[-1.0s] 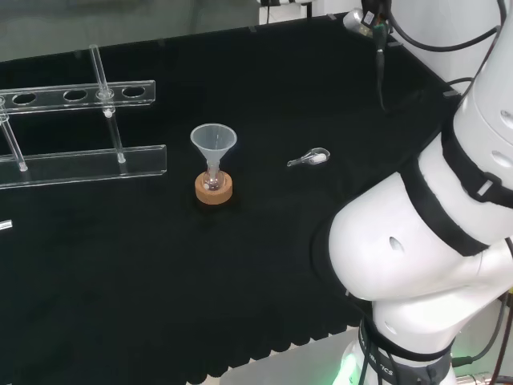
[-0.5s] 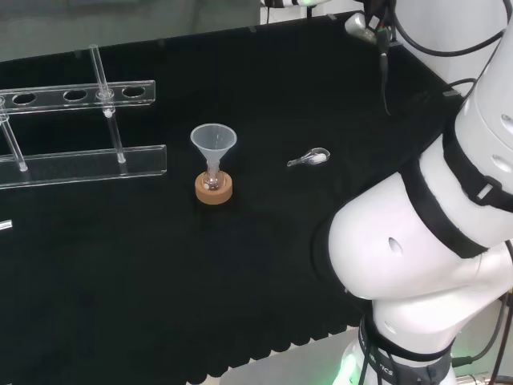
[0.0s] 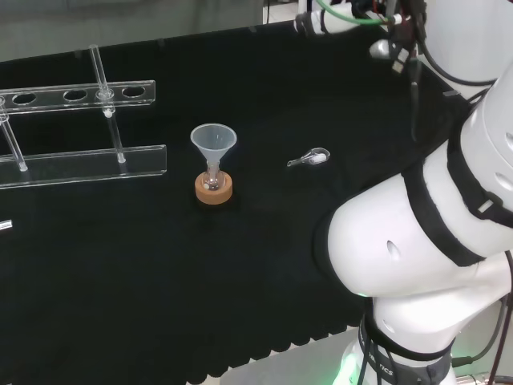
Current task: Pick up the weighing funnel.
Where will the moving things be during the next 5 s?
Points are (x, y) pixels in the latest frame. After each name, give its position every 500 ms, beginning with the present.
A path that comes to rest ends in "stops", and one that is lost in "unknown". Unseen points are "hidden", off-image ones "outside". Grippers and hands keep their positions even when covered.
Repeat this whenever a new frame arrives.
robot's hand: (297, 0) (320, 14) (327, 55) (327, 97) (315, 122) (306, 139) (305, 144) (309, 155) (305, 156) stops

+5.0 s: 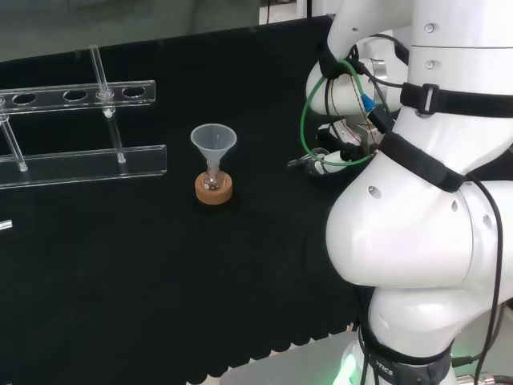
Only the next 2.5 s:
clear glass weighing funnel: (310, 158) (309, 158) (310, 154) (312, 149) (313, 128) (315, 96)
robot's hand: (307, 159) (305, 160) (308, 165) (312, 152) (311, 132) (315, 104)

